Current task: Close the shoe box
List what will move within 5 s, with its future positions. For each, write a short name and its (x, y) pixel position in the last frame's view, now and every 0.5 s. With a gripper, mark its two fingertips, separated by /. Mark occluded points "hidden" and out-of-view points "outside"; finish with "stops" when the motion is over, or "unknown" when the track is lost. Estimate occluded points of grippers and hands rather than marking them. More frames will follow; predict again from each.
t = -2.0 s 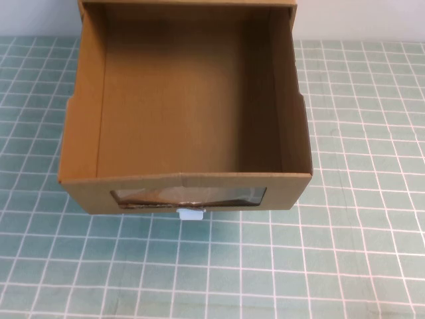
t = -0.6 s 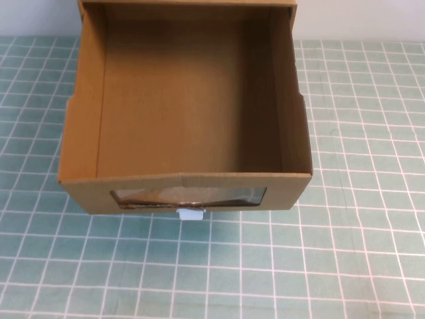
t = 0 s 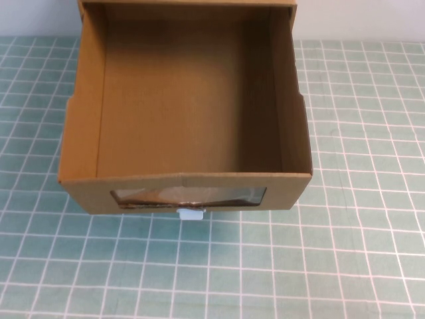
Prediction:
brown cardboard shoe box drawer: (185, 108) (185, 108) (185, 108) (185, 108) (185, 108) (185, 108) (185, 108) (185, 108) (185, 90) (186, 79) (186, 69)
robot's right gripper: outside outside outside outside (367, 75)/(367, 75) (260, 191)/(260, 191) (214, 235)/(214, 234) (181, 250)/(181, 250) (180, 174)/(180, 174) (175, 111)/(175, 111) (147, 112)/(147, 112)

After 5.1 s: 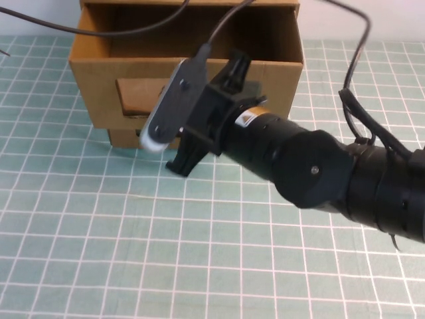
brown cardboard shoe box drawer: (187, 67) (188, 62) (189, 60) (189, 54) (191, 54) (191, 54) (191, 50) (190, 46) stops
robot's right gripper: (157, 91)/(157, 91) (179, 67)/(179, 67) (155, 80)/(155, 80) (179, 38)/(179, 38) (202, 41)/(202, 41) (186, 53)/(186, 53) outside outside outside outside outside

